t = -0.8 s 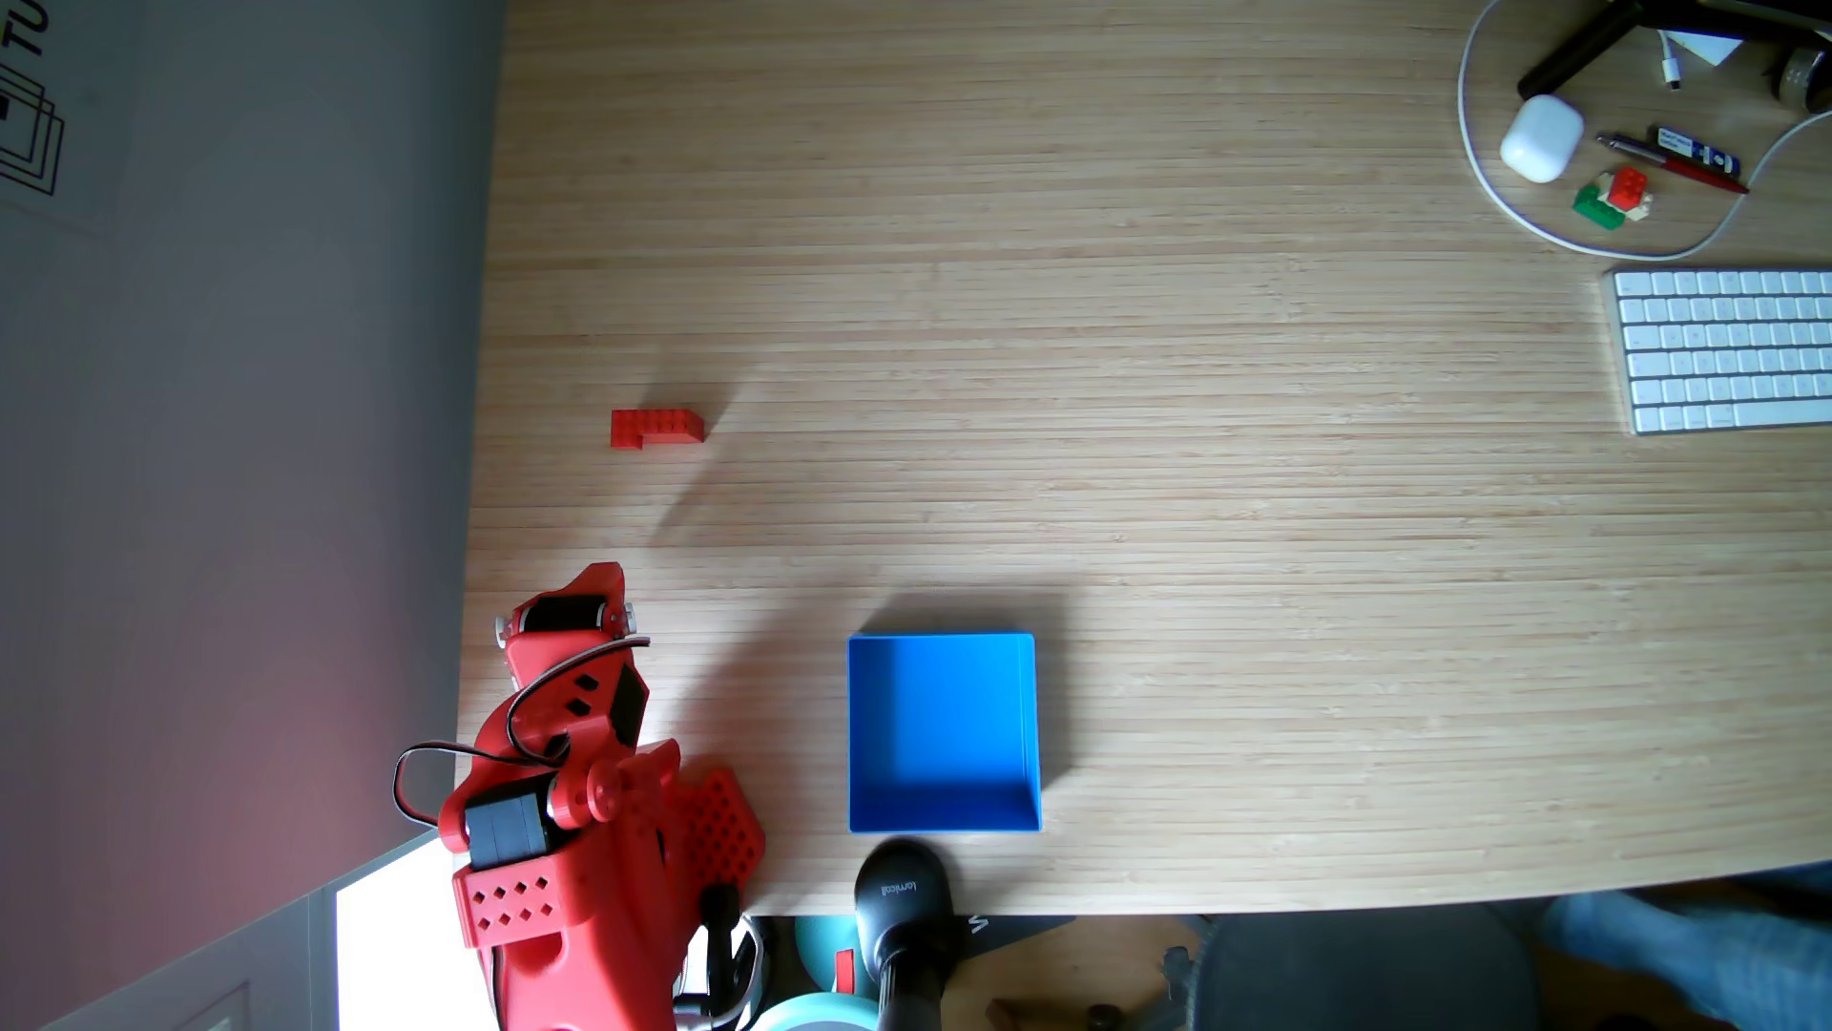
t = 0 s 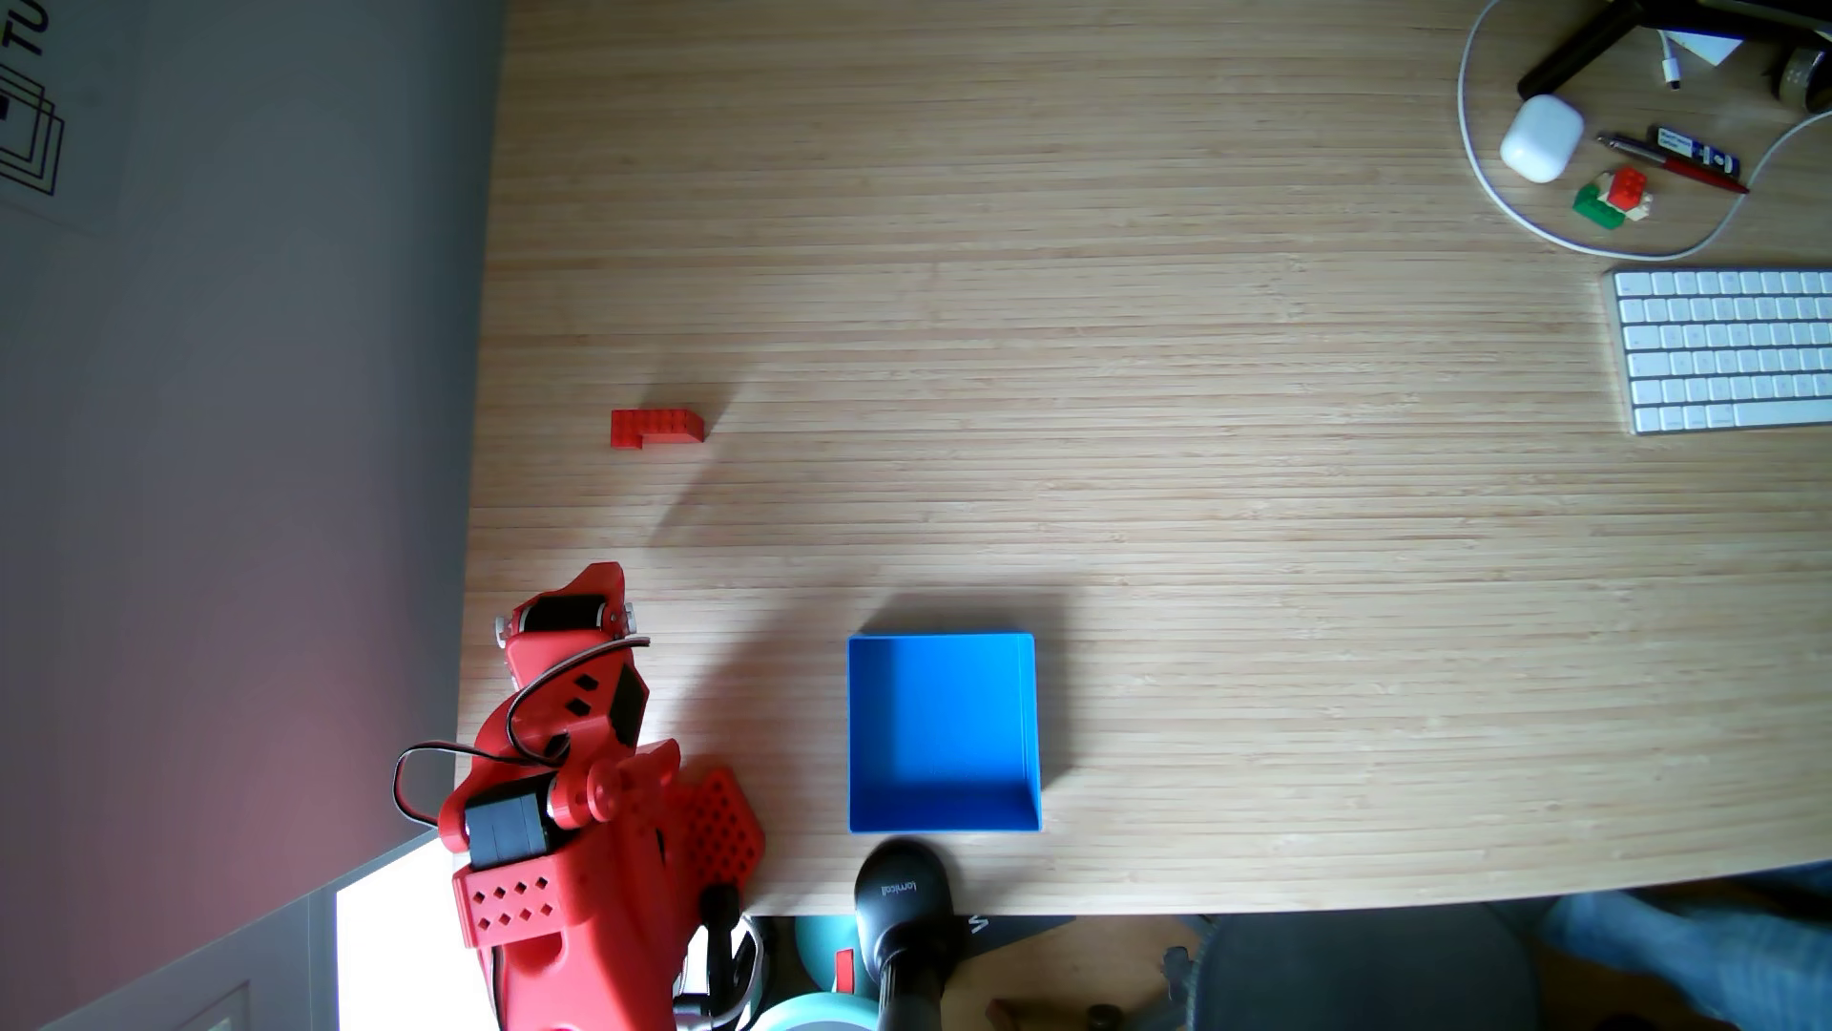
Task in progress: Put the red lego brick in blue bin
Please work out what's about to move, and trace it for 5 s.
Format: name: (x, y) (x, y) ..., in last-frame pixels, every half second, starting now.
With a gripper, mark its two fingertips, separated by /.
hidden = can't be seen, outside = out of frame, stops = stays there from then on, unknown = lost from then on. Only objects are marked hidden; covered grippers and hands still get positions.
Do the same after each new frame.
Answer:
red robot gripper: (613, 567)/(613, 587) (613, 567)/(613, 587) (613, 567)/(613, 587) (613, 567)/(613, 587) (613, 544)/(613, 571) (614, 487)/(614, 532) (622, 422)/(620, 489) (650, 359)/(641, 447) (664, 366)/(654, 444) (663, 407)/(655, 451) (675, 427)/(668, 458)

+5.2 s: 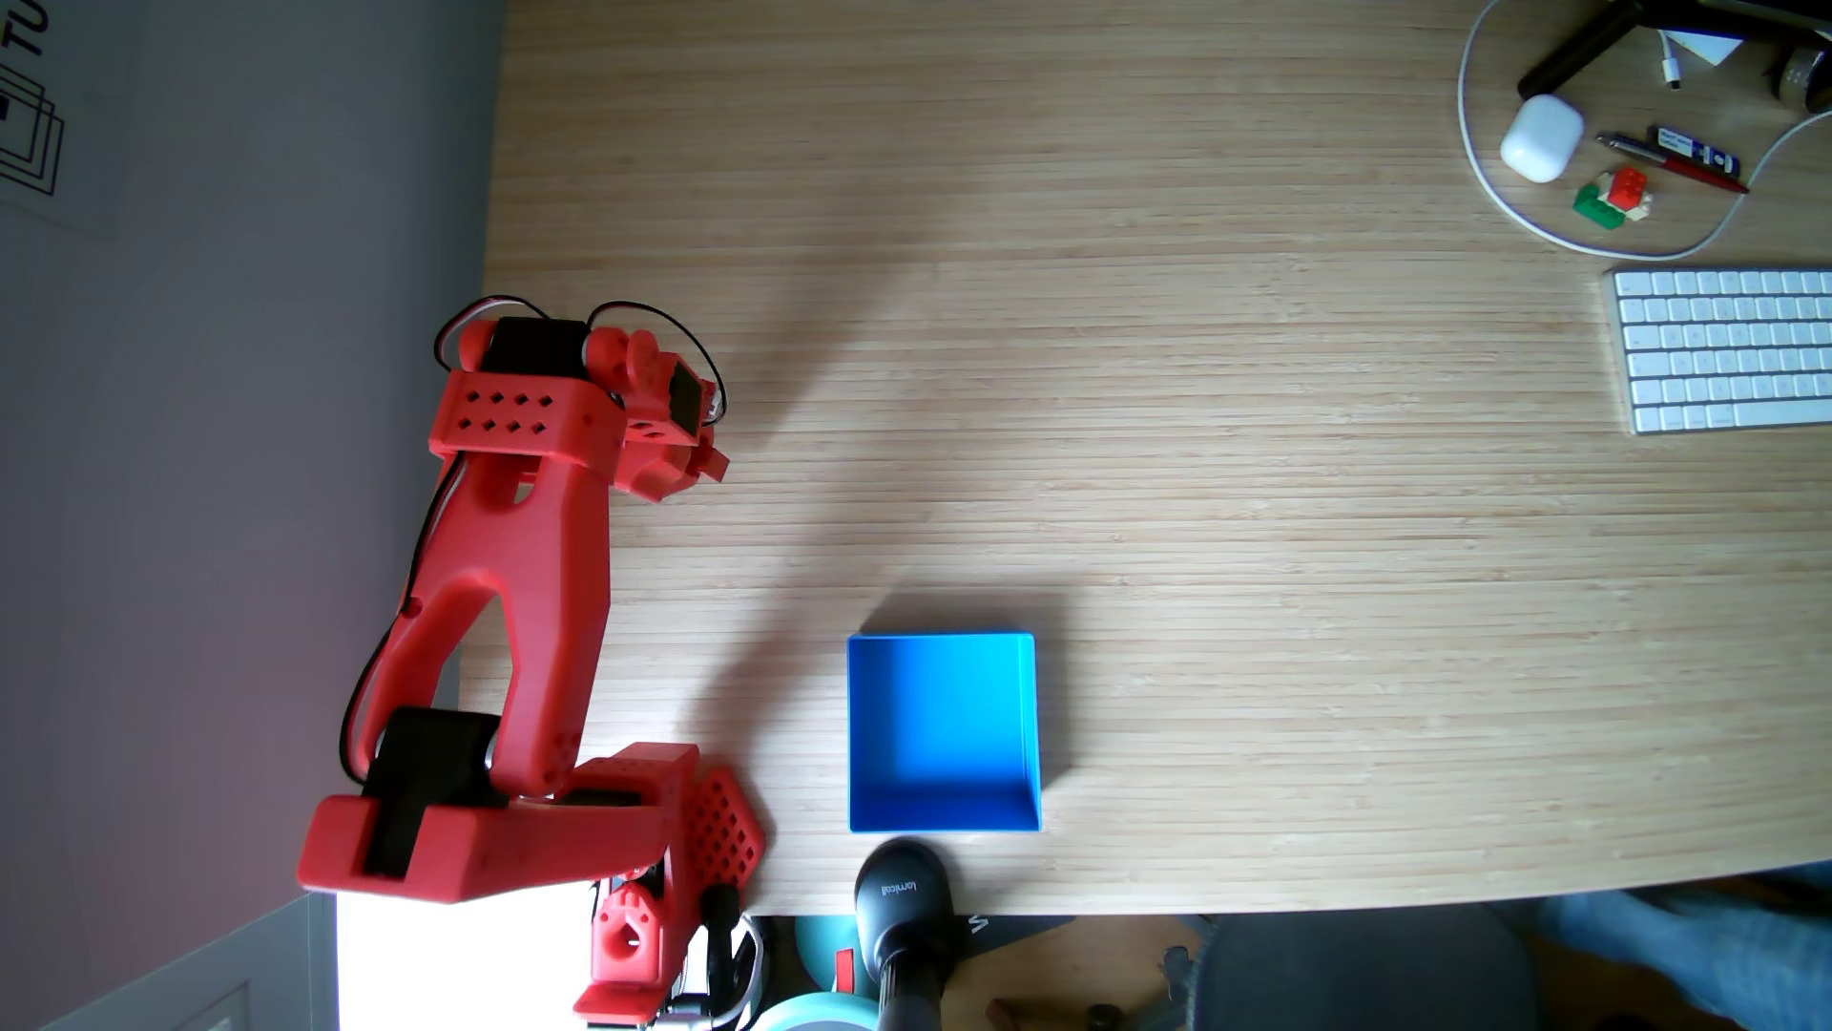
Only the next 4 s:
red lego brick: (681, 450) hidden hidden hidden hidden hidden hidden (893, 684) (893, 684)
red robot gripper: (684, 432)/(676, 464) (747, 527)/(733, 556) (877, 649)/(857, 675) (916, 689)/(896, 715) (913, 682)/(896, 710) (916, 659)/(879, 707) (873, 644)/(836, 693) (687, 538)/(667, 596) (584, 527)/(578, 584)

